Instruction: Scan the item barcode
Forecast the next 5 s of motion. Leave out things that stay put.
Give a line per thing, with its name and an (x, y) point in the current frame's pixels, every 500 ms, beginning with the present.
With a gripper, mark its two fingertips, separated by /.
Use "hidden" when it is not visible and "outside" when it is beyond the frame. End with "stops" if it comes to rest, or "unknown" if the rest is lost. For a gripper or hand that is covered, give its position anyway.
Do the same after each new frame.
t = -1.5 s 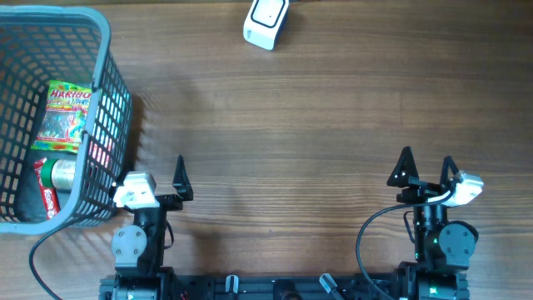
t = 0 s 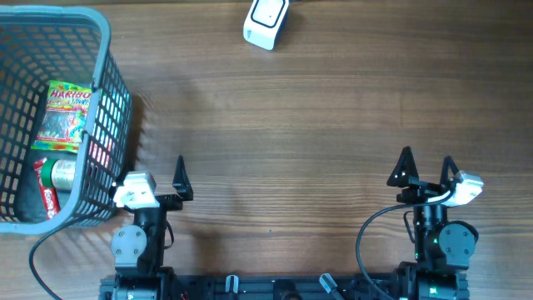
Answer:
small jar with green lid: (62, 174) (62, 174) (62, 174) (62, 174) hidden (62, 174) (62, 174) hidden hidden hidden (225, 105)
robot's left gripper: (134, 159)/(179, 157) (139, 158)/(184, 158) (125, 127)/(175, 127) (131, 111)/(181, 116) (104, 53)/(160, 50) outside/(11, 89) (39, 179)/(48, 137) (70, 203)/(76, 165) (72, 193)/(75, 171) (79, 50)/(89, 18) (225, 114)/(242, 98)

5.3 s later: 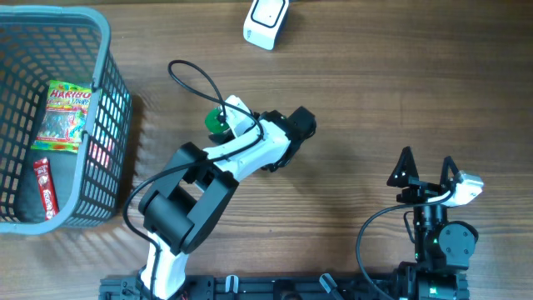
small jar with green lid: (220, 124) (234, 123) (247, 123) stops
Haribo candy bag: (64, 117) (64, 117) (64, 117) (64, 117) (64, 117) (64, 116) (58, 101) (96, 64) (318, 127) stops
robot's left gripper: (214, 134)/(229, 119) (223, 117)/(239, 105) (232, 125)/(262, 108) (263, 123)/(303, 108) (3, 156)/(22, 99) (66, 157)/(77, 118) (77, 132)/(77, 131) (153, 58)/(153, 58) (310, 138)/(318, 138) (23, 102)/(60, 49) (73, 181)/(83, 140)

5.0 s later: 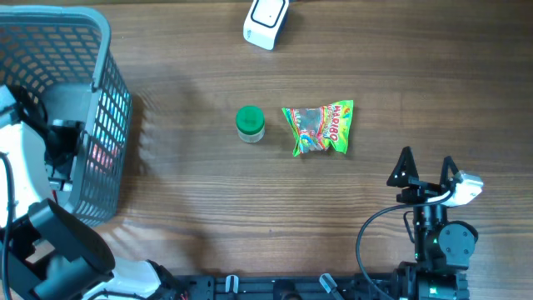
small pink tissue pack: (100, 153) (102, 155) (79, 130) (79, 111) (169, 118) (226, 133) (230, 150) stops
light blue wipes packet: (105, 127) (105, 127) (105, 127) (105, 127) (105, 127) (105, 127) (105, 127) (105, 127) (105, 127) (65, 110) (204, 87)
robot's left gripper: (73, 181)/(83, 140) (93, 178)/(101, 150) (97, 161)/(97, 161) (40, 111)/(40, 111) (152, 84)/(152, 84) (219, 148)/(219, 148) (194, 154)/(216, 119) outside/(0, 78) (98, 143)/(105, 105) (101, 131)/(101, 131) (139, 80)/(140, 80)

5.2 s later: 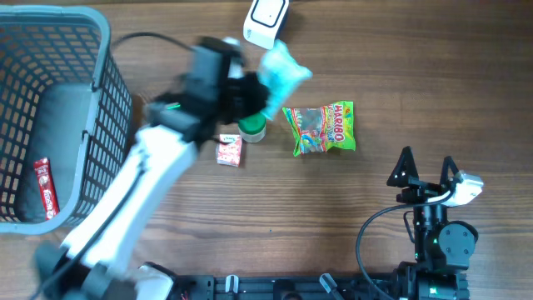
Haribo candy bag: (319, 127) (319, 127) (306, 109) stops
light blue wipes packet: (281, 77) (350, 162) (329, 143) stops
red stick sachet: (47, 188) (47, 188) (47, 188) (47, 188) (47, 188) hidden (52, 183) (57, 160) (246, 136) (376, 137) (375, 139)
robot's left gripper: (271, 93)/(271, 93) (336, 165)/(337, 165) (318, 147)/(324, 146) (269, 84)/(316, 79) (24, 189)/(28, 140) (29, 187)/(58, 152) (51, 179)/(68, 161) (59, 153)/(59, 153) outside (389, 127)/(389, 127) outside

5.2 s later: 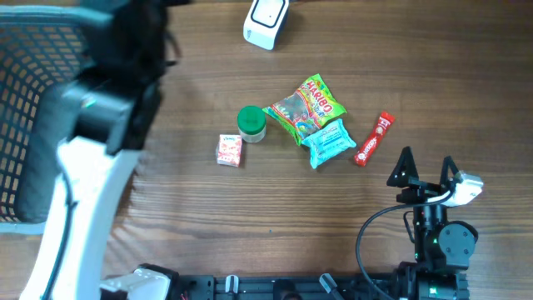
small jar with green lid: (252, 124) (252, 124) (252, 124) (252, 124) (252, 124) (252, 124) (255, 122) (260, 118) stops
robot's left gripper: outside outside/(48, 81) outside outside/(32, 168) outside/(33, 169) outside/(33, 169) outside/(32, 169) outside/(32, 169) outside/(30, 170) outside/(21, 242) outside/(34, 229)
robot's right gripper: (407, 147)/(445, 156) (407, 147)/(445, 156) (393, 148)/(410, 152) (352, 88)/(389, 82) (249, 131)/(265, 97) (238, 134)/(250, 100) (242, 127)/(255, 106) (241, 114)/(277, 110) (241, 98)/(283, 96) (243, 99)/(282, 96) (243, 119)/(277, 117)

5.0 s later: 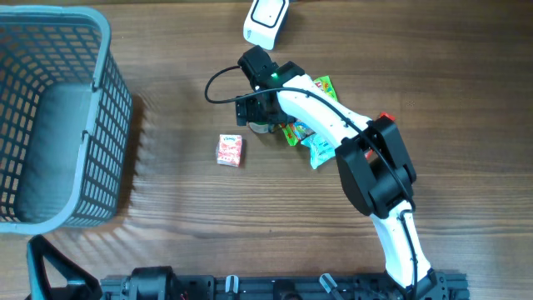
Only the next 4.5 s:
small jar with green lid: (260, 118) (259, 118) (262, 122) (261, 128) hidden hidden hidden hidden hidden (528, 132)
robot's left gripper: outside/(34, 229) outside/(34, 230) outside/(29, 249) outside/(23, 257) (45, 194)/(127, 199) (140, 143)/(186, 149) (150, 152)/(193, 156) (139, 155)/(182, 154) (152, 165)/(188, 159) (153, 165)/(188, 159)
robot's right gripper: (243, 119)/(277, 117) (243, 120)/(275, 119) (249, 126)/(273, 125) (249, 136)/(275, 137) (241, 133)/(267, 139) (249, 39)/(277, 40) outside (259, 5)/(284, 3) (463, 29)/(489, 45) (519, 112)/outside

